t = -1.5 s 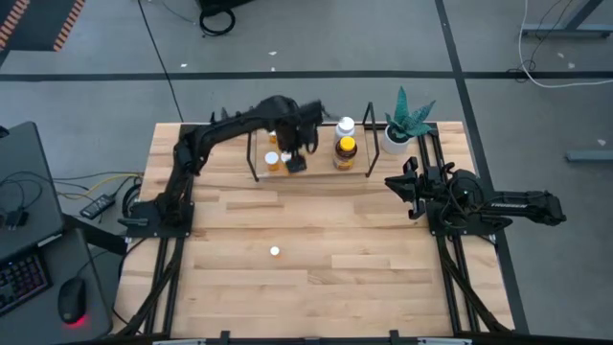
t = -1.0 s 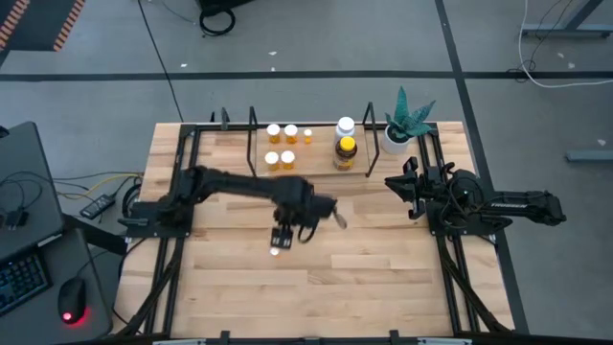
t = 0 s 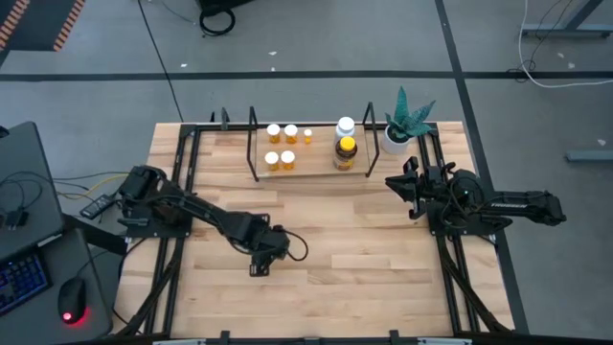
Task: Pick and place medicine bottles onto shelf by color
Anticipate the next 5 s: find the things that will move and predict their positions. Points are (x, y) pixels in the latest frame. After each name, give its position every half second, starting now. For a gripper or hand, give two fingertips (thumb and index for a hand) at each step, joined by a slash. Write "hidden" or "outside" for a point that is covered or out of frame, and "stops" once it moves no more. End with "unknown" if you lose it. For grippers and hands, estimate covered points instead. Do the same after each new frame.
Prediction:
robot's left gripper: (268, 242)/(268, 256) (278, 245)/(278, 263) (279, 245)/(279, 260) (280, 247)/(280, 253) (303, 220)/(303, 228) (320, 166)/(322, 173) (322, 149)/(324, 156) (315, 151)/(317, 157) (314, 152)/(316, 160) (311, 149)/(316, 164) (314, 140)/(318, 157)

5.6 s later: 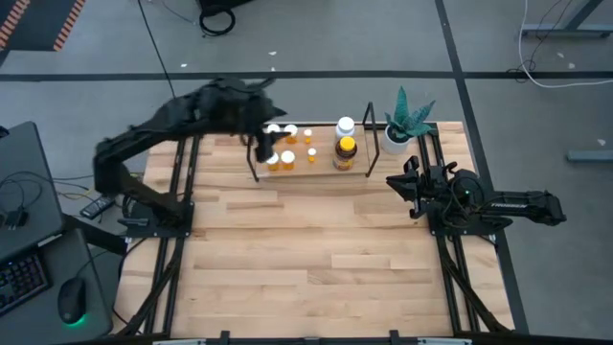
robot's left gripper: (288, 114)/(293, 134) (252, 139)/(256, 153) (248, 156)/(252, 166) (240, 166)/(243, 176) (240, 177)/(243, 186) stops

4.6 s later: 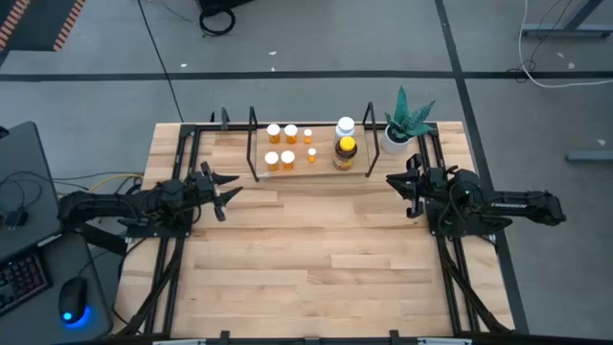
black computer mouse: (72, 300) (72, 300) (72, 300) (72, 300) (72, 300) (72, 300) (72, 300) (72, 300) (72, 300) (74, 291) (75, 287)
human hand: outside outside outside outside outside outside outside outside (19, 343)/(31, 307) (38, 320)/(50, 289) (51, 306)/(63, 278)
robot's right gripper: (387, 180)/(387, 176) (393, 174)/(393, 171) (390, 166)/(390, 163) (383, 175)/(383, 172) stops

